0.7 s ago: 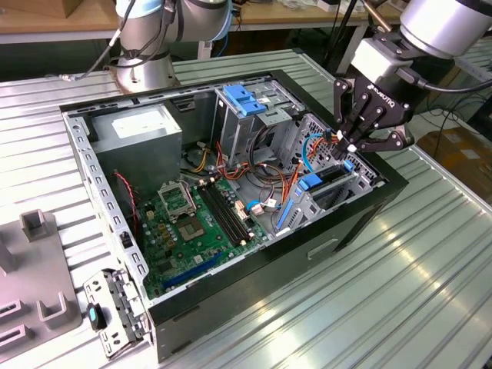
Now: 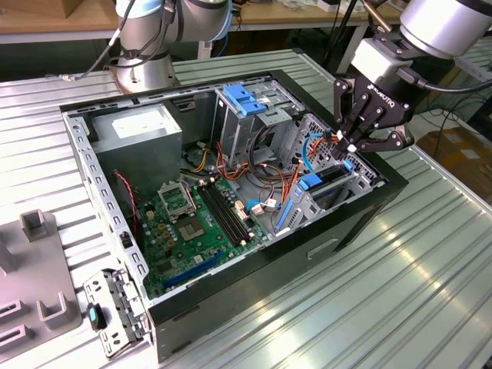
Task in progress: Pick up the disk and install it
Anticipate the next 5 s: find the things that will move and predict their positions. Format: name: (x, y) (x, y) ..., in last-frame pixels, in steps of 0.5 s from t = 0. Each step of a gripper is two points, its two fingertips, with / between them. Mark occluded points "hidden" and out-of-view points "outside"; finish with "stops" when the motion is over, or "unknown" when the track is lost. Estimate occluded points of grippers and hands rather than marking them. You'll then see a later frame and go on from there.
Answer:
gripper: (340, 153)/(340, 154) (344, 151)/(344, 152) (345, 151)/(346, 151) (347, 150)/(347, 150) (348, 149)/(348, 150) (352, 148)/(352, 148) (358, 142)/(358, 142) (354, 134)/(354, 135) (353, 135)/(353, 135) (354, 135)/(354, 135) (355, 128)/(355, 129)

